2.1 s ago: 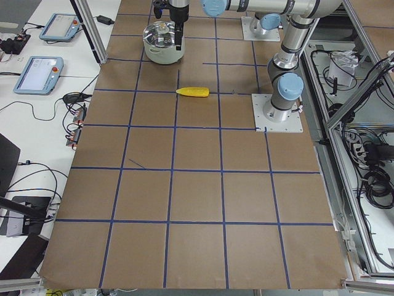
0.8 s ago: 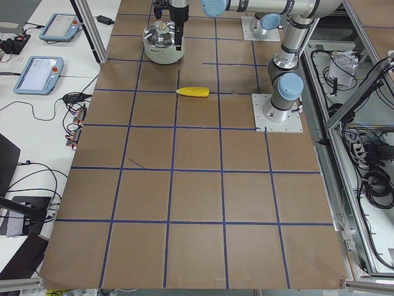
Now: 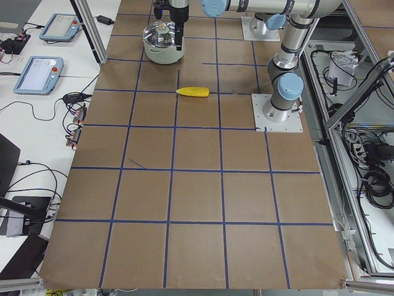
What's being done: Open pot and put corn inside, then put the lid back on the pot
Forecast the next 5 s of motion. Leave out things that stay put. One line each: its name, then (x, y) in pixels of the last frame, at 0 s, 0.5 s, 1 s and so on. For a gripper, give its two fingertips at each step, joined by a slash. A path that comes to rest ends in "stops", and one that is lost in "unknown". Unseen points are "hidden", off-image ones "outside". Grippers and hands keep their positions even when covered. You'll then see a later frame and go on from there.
glass pot lid: (163, 34) (163, 34) (163, 34) (163, 34) (163, 34) (163, 34) (163, 33) (163, 32) (163, 29) (164, 17) (167, 10)
robot's left gripper: (179, 50)/(180, 38) (179, 50)/(180, 38) (179, 50)/(180, 38) (179, 50)/(180, 37) (179, 50)/(180, 38) (179, 51)/(180, 38) (179, 51)/(180, 38) (179, 51)/(180, 38) (179, 51)/(180, 38) (182, 55)/(183, 42) (187, 72)/(188, 59)
robot's right gripper: (168, 10)/(167, 1) (165, 23)/(164, 14) (164, 29)/(164, 20) (163, 32)/(163, 23) (163, 32)/(162, 24) (163, 31)/(162, 25) (162, 31)/(162, 26) (162, 30)/(162, 25) (163, 26)/(163, 21) (165, 12)/(165, 7) outside

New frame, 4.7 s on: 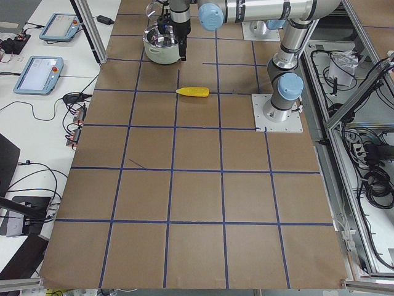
yellow corn cob: (193, 92) (193, 92) (193, 92) (193, 92) (192, 91) (191, 91) (188, 89) (177, 74) (167, 53) (159, 32) (160, 33)
glass pot lid: (165, 12) (169, 8) (174, 4) (177, 1) (177, 0) (177, 0) (177, 0) (177, 0) hidden hidden hidden
robot's left gripper: (184, 64)/(185, 50) (192, 82)/(192, 69) (195, 95)/(195, 83) (197, 100)/(197, 87) (196, 99)/(196, 88) (195, 97)/(196, 91) (191, 93)/(191, 89) (181, 80)/(181, 77) (169, 56)/(169, 53) (160, 34)/(160, 31) (160, 34)/(161, 31)
robot's right gripper: (167, 3)/outside outside outside outside stops

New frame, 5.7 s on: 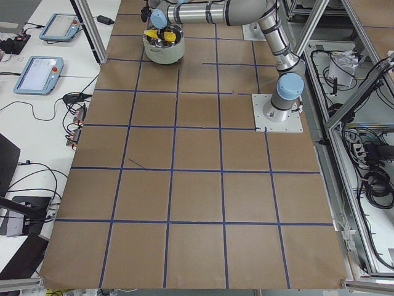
glass pot lid: hidden hidden hidden hidden hidden (167, 18) (165, 25) (164, 32) stops
robot's left gripper: (162, 40)/(163, 36) (163, 42)/(164, 37) (161, 42)/(163, 31) (157, 38)/(158, 26) (161, 39)/(162, 26) (179, 43)/(179, 30) (184, 48)/(183, 35) (179, 49)/(180, 37) stops
robot's right gripper: outside outside outside outside outside (167, 14)/(166, 10) (164, 25)/(163, 20) (164, 29)/(163, 24) stops

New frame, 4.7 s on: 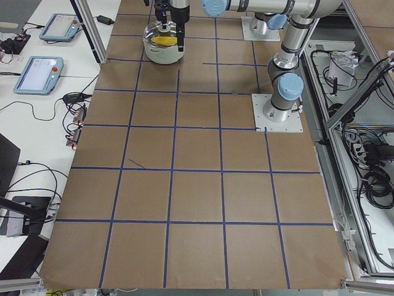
robot's right gripper: (164, 29)/(163, 25) (164, 29)/(163, 24) (164, 29)/(163, 25) (164, 30)/(163, 25) (164, 30)/(163, 25) (164, 30)/(163, 25) (162, 28)/(161, 21) (160, 20)/(158, 13) (162, 15)/(160, 8) (164, 21)/(162, 14) (164, 24)/(163, 16)

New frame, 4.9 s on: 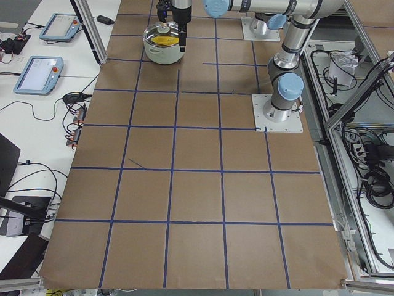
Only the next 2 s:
robot's right gripper: (164, 23)/(163, 16) (162, 19)/(161, 12) outside outside outside

